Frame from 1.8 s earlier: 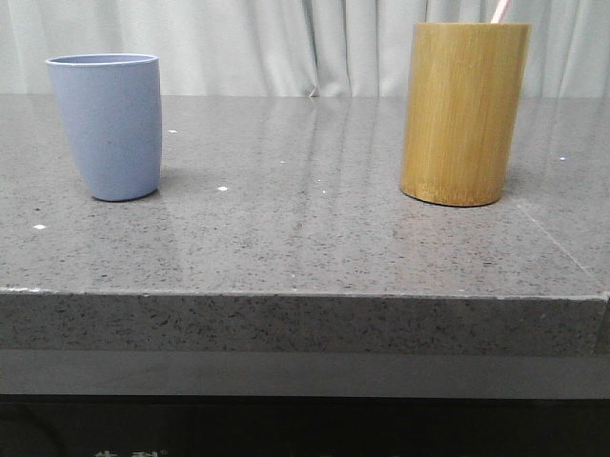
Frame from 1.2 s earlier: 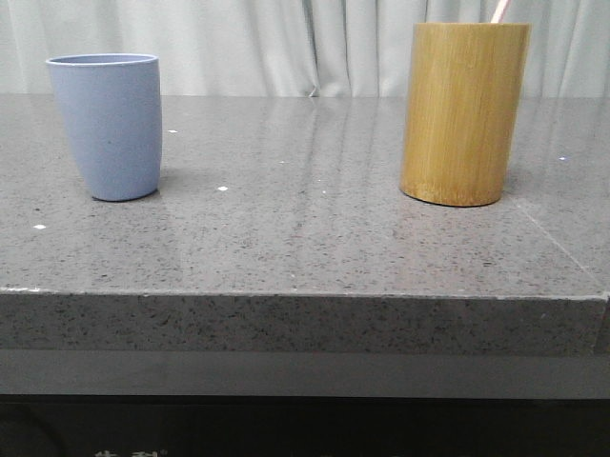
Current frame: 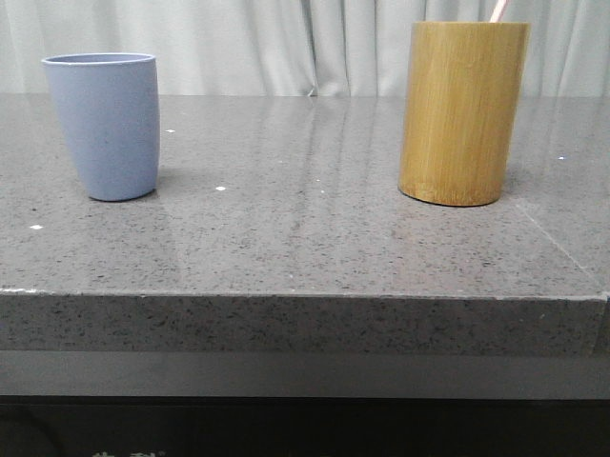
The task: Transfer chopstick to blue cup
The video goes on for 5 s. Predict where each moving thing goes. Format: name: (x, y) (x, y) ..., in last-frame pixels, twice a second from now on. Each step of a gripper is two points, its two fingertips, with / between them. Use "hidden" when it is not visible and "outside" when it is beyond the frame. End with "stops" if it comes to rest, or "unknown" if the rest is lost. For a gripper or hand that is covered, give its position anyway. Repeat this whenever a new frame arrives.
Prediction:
blue cup: (108, 127) (108, 127) (108, 127) (108, 127) (108, 127) (108, 127) (108, 127) (109, 109) (178, 46) (262, 94) (300, 118)
black gripper: outside outside outside outside outside outside (115, 73)/(173, 82) (129, 74)/(164, 79) (191, 7)/(222, 11) (282, 60)/(314, 66) outside

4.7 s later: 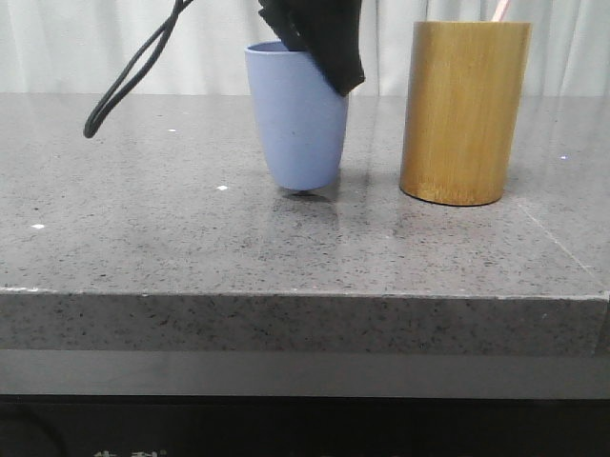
blue cup: (299, 115) (301, 120) (303, 124) stops
pink chopstick: (483, 54) (483, 54) (483, 54) (483, 54) (483, 54) (483, 54) (483, 54) (483, 54) (481, 52) (486, 37) (453, 10)

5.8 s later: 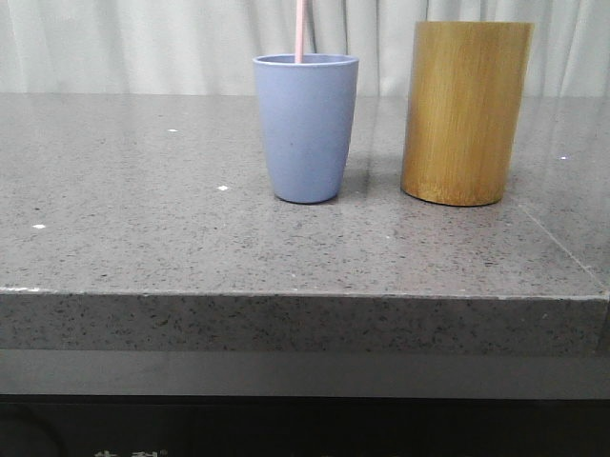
pink chopstick: (300, 34) (291, 50) stops

